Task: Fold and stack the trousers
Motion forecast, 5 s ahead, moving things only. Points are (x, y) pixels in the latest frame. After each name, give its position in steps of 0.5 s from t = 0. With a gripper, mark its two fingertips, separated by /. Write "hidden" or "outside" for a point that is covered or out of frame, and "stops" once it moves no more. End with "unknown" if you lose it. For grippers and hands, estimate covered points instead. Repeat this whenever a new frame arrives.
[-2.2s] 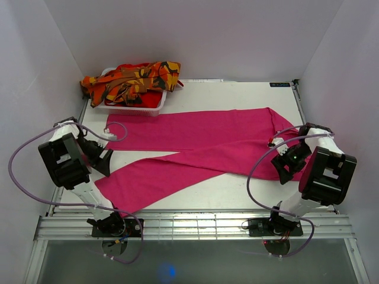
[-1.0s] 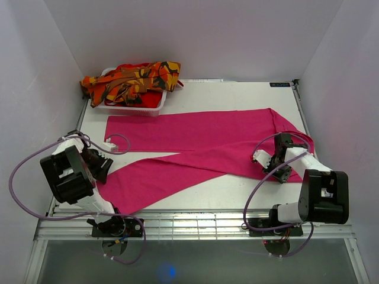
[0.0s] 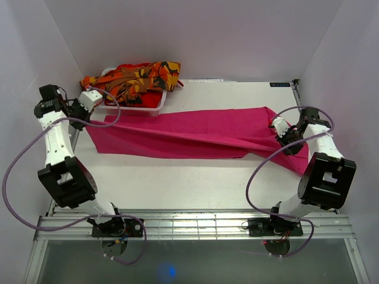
pink trousers: (200, 135) (201, 134) (203, 137) (204, 150) (204, 151) (202, 154) (196, 157) (196, 157) (197, 157) (199, 156) (203, 159)
robot's left gripper: (89, 122)/(89, 122) (90, 107)/(90, 107) (91, 128)/(91, 128) (99, 183)/(107, 191) (97, 161)/(106, 167) (102, 181)/(105, 183) (85, 160)/(94, 168) (108, 147)/(119, 152) (109, 148)/(120, 151) (109, 147)/(111, 147) (116, 157)/(116, 157)
robot's right gripper: (286, 153)/(286, 153) (296, 134)/(296, 134) (300, 157)/(300, 157) (300, 186)/(304, 177) (297, 163)/(301, 160) (299, 180)/(303, 177) (299, 157)/(305, 152) (265, 139)/(277, 130) (263, 141)/(268, 136) (282, 124)/(283, 123) (289, 121)/(289, 120)

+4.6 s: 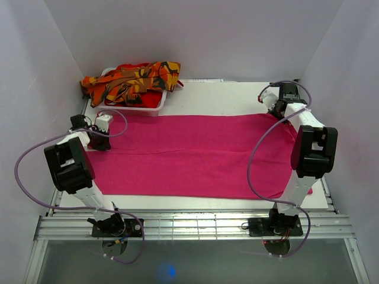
pink trousers: (199, 156) (203, 160) (204, 163) (204, 163) (204, 163) (204, 163) (205, 162) (204, 166) (201, 175) (200, 170) (198, 156)
robot's left gripper: (110, 148)/(110, 148) (117, 159)/(117, 159) (95, 126)/(107, 131) (100, 124)/(106, 130) (102, 126)/(106, 132) (105, 130)/(105, 130) (105, 136)/(105, 136) (94, 126)/(94, 126) (102, 178)/(102, 178) (105, 177)/(105, 177) (96, 137)/(96, 138)
robot's right gripper: (287, 120)/(287, 119) (289, 120)/(289, 120) (286, 123)/(286, 122) (287, 121)/(287, 121) (287, 121)/(287, 121) (288, 119)/(288, 119) (292, 113)/(293, 112) (299, 109)/(299, 109) (305, 157)/(305, 157) (301, 160)/(302, 160) (299, 142)/(300, 141)

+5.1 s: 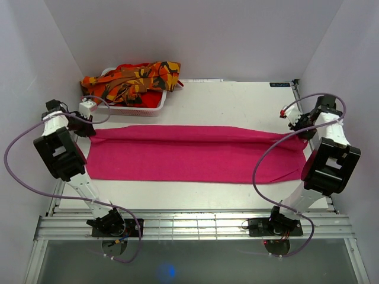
pink trousers: (197, 154) (195, 161) (197, 167) stops
robot's left gripper: (94, 133)/(95, 133) (82, 147)/(83, 147) (90, 169)/(92, 170) (82, 158)/(91, 171) (85, 158)/(91, 169) (84, 168)/(86, 171) (83, 168)/(83, 168) (80, 164)/(80, 164) (84, 164)/(87, 172) (89, 170)/(91, 177) (90, 170)/(93, 178)
robot's right gripper: (301, 137)/(301, 136) (306, 158)/(306, 157) (303, 171)/(303, 170) (305, 174)/(307, 167) (303, 163)/(307, 153) (299, 179)/(302, 169) (302, 175)/(306, 164) (302, 181)/(304, 166) (302, 182)/(304, 165) (300, 183)/(301, 166) (297, 183)/(297, 173)

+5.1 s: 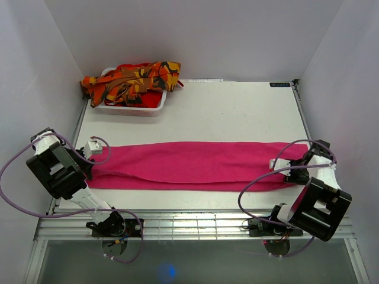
robot's left gripper: (90, 170)/(93, 178) (91, 170)/(93, 178) (92, 177)/(92, 177) (82, 139)/(82, 139) (83, 172)/(83, 172) (85, 179)/(85, 179) (79, 176)/(79, 176) (65, 157)/(75, 171) (77, 155)/(82, 161) (89, 161)/(91, 164) (89, 164)/(89, 164)
robot's right gripper: (298, 181)/(298, 171) (299, 179)/(299, 169) (298, 174)/(298, 174) (299, 156)/(299, 156) (297, 174)/(297, 173) (297, 179)/(297, 179) (296, 178)/(296, 178) (301, 185)/(302, 172) (304, 172)/(308, 156) (293, 173)/(298, 163) (292, 176)/(297, 166)

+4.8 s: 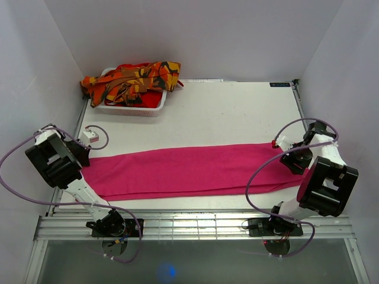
pink trousers: (196, 171) (196, 171) (196, 171) (197, 171) (197, 171) (199, 156) (203, 151) stops
robot's left gripper: (89, 164)/(89, 165) (87, 160)/(87, 160) (83, 151)/(88, 158) (86, 169)/(91, 174) (88, 181)/(92, 183) (104, 164)/(109, 165) (102, 139)/(113, 150) (111, 155)/(116, 163) (106, 157)/(112, 166) (104, 160)/(108, 169) (102, 163)/(105, 172)
robot's right gripper: (293, 173)/(298, 163) (293, 175)/(297, 165) (293, 174)/(297, 165) (289, 173)/(293, 165) (272, 174)/(275, 167) (275, 156)/(278, 151) (228, 145)/(229, 138) (184, 165)/(184, 159) (178, 170)/(178, 164) (178, 166)/(178, 166) (177, 165)/(177, 165)

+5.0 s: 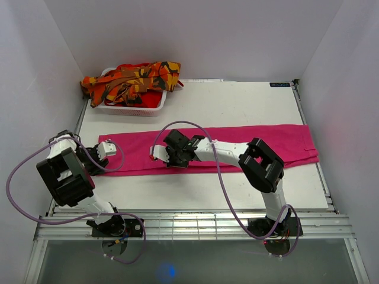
robot's left gripper: (103, 164)/(105, 173) (104, 167)/(105, 172) (105, 171)/(107, 176) (94, 157)/(100, 161) (97, 167)/(103, 168) (103, 156)/(110, 158) (127, 133)/(138, 148) (173, 152)/(177, 162) (169, 160)/(173, 168) stops
robot's right gripper: (177, 165)/(177, 164) (176, 160)/(176, 160) (180, 170)/(180, 170) (176, 168)/(176, 168) (175, 166)/(175, 166) (175, 173)/(176, 165) (245, 152)/(252, 139) (278, 158)/(283, 149) (281, 159)/(285, 151) (283, 154)/(283, 154) (280, 154)/(284, 144)

